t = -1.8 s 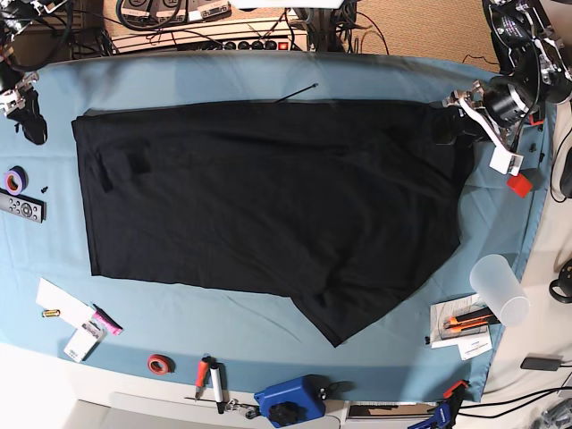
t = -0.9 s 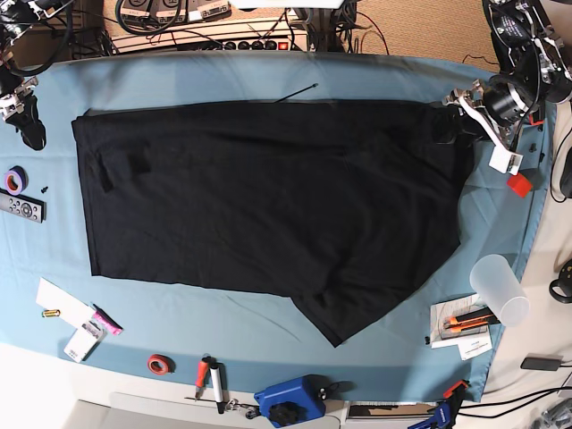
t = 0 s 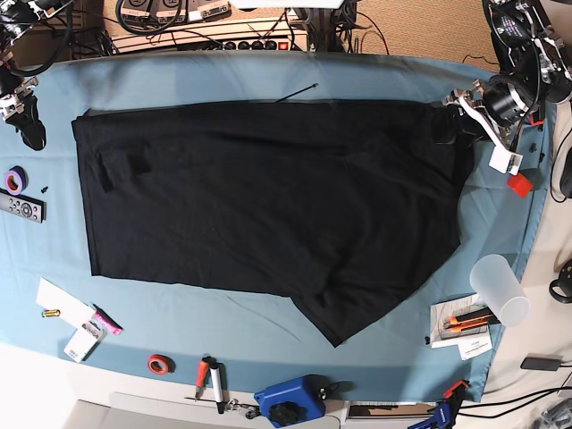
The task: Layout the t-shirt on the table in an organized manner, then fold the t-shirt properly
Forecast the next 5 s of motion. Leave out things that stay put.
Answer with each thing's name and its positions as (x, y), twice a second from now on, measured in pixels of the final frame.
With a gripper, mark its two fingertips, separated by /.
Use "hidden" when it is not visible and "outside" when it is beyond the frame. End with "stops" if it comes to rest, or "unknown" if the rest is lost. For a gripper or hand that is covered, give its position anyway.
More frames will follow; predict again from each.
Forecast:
robot's right gripper: (46, 144)/(44, 141) (46, 144)/(44, 141) (46, 144)/(44, 141) (46, 144)/(44, 141) (49, 155)/(47, 152) stops

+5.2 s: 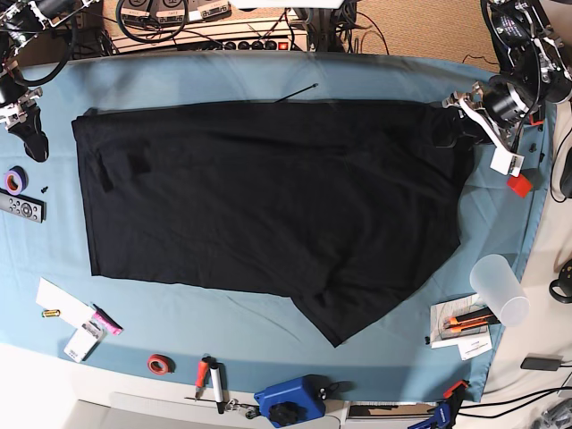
robot's left gripper: (453, 151)/(437, 147) (453, 151)/(437, 147) (453, 146)/(436, 142) (454, 148)/(437, 144) (460, 156)/(443, 152) (464, 178)/(446, 174) (462, 185)/(444, 181) (471, 199)/(452, 195) (435, 213)/(414, 208) (444, 230)/(422, 224) (408, 289)/(388, 282)
robot's right gripper: (48, 156)/(47, 153) (48, 156)/(47, 153) (48, 156)/(47, 153) (48, 156)/(47, 153) (48, 156)/(47, 153) (46, 168)/(44, 165) (46, 169)/(44, 166) (53, 159)/(50, 156) (69, 166)/(66, 162) (102, 213)/(94, 211) (80, 220)/(71, 216)

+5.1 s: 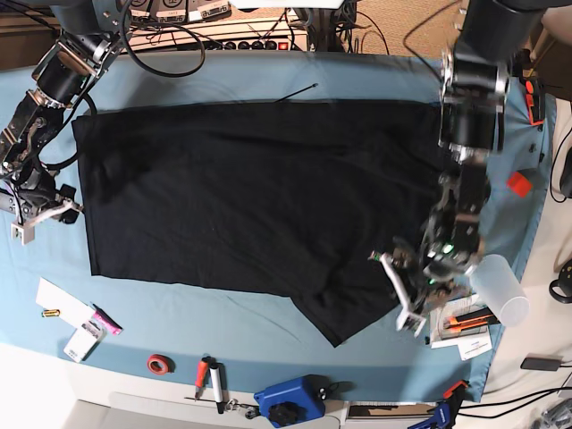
black t-shirt: (279, 204) (279, 204) (279, 203) (278, 202) (274, 195) (271, 190) stops
robot's left gripper: (406, 303)/(386, 295) (402, 306)/(386, 295) (392, 287)/(391, 286) (356, 298)/(356, 298) (374, 236)/(374, 236) (408, 196)/(407, 196) (432, 262)/(413, 254) (466, 267)/(448, 259) stops
robot's right gripper: (80, 214)/(71, 210) (85, 202)/(76, 197) (86, 200)/(77, 195) (87, 211)/(79, 207) (81, 218)/(73, 214) (85, 222)/(76, 218) (65, 244)/(55, 240) (90, 217)/(79, 214) (104, 196)/(104, 196) (79, 188)/(79, 188) (66, 220)/(52, 215)

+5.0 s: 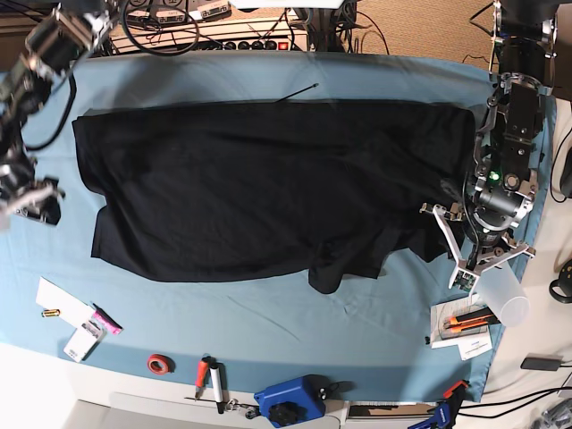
black t-shirt: (273, 189) (273, 189) (274, 189) (271, 188) (280, 181) (280, 181) (280, 181) (280, 181) (280, 181) (273, 199) (264, 223)
black cable tie: (283, 98) (283, 98) (283, 98) (283, 98) (283, 98) (283, 98) (283, 98) (283, 98) (283, 98) (280, 102) (275, 106)
robot's left gripper: (467, 269)/(449, 261) (459, 268)/(440, 260) (459, 268)/(440, 261) (458, 262)/(440, 254) (458, 262)/(440, 254) (458, 262)/(440, 254) (450, 267)/(432, 258) (395, 302)/(373, 291) (378, 280)/(357, 273) (367, 276)/(365, 276) (374, 357)/(372, 357)
robot's right gripper: (64, 216)/(50, 212) (114, 218)/(98, 215) (133, 221)/(132, 220) (88, 203)/(87, 203) (93, 180)/(80, 178) (73, 204)/(61, 197) (105, 206)/(93, 201) (107, 210)/(94, 204) (108, 209)/(95, 204) (99, 237)/(98, 236) (72, 322)/(70, 322)

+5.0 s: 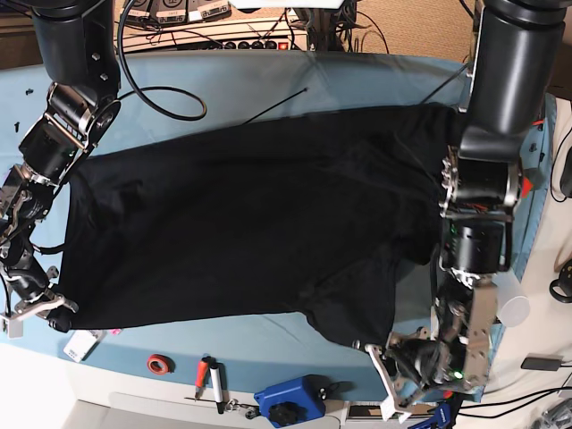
black t-shirt: (264, 224) (264, 216) (267, 203) (277, 189) (284, 184) (284, 181) (284, 181) (284, 181) (284, 181) (260, 181) (236, 181)
black cable tie: (274, 106) (274, 106) (274, 106) (274, 106) (274, 106) (274, 106) (274, 106) (274, 106) (274, 106) (259, 107) (244, 108)
robot's left gripper: (373, 358)/(371, 358) (361, 332)/(360, 332) (367, 231)/(366, 231) (353, 196)/(352, 194) (378, 164)/(378, 163) (383, 134)/(382, 133) (400, 143)/(389, 128) (465, 176)/(452, 164) stops
robot's right gripper: (71, 323)/(70, 323) (91, 314)/(90, 314) (113, 269)/(112, 269) (80, 215)/(79, 215) (84, 193)/(83, 192) (82, 184)/(81, 184) (74, 202)/(65, 199) (69, 201)/(55, 197) (80, 194)/(69, 187) (113, 193)/(102, 186) (79, 187)/(76, 186)

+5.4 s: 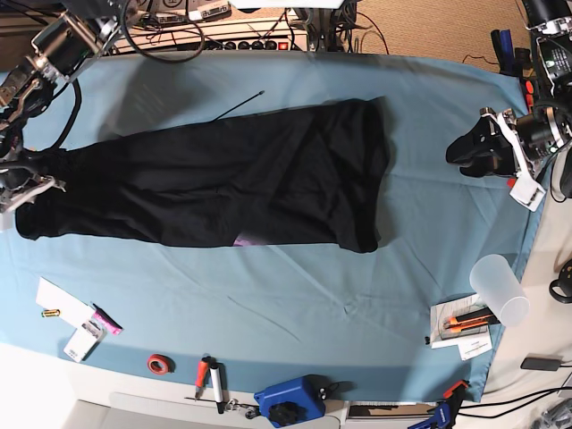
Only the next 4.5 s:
black t-shirt: (216, 181) (231, 180) (246, 179) (257, 179) (254, 179) (252, 179) (252, 179) (252, 179) (285, 190) (372, 217)
black cable tie: (231, 109) (231, 109) (231, 109) (231, 109) (231, 109) (231, 109) (231, 109) (231, 109) (269, 114) (364, 125)
robot's left gripper: (463, 175)/(450, 163) (463, 175)/(450, 163) (463, 175)/(450, 163) (441, 173)/(427, 161) (444, 177)/(421, 168) (368, 190)/(341, 177) (378, 202)/(346, 197) (346, 192)/(317, 188) (342, 191)/(339, 190) (449, 242)/(446, 242)
robot's right gripper: (51, 202)/(48, 201) (138, 197)/(135, 198) (180, 184)/(170, 189) (193, 214)/(177, 223) (100, 236)/(83, 236) (41, 214)/(26, 209) (44, 205)/(29, 201) stops

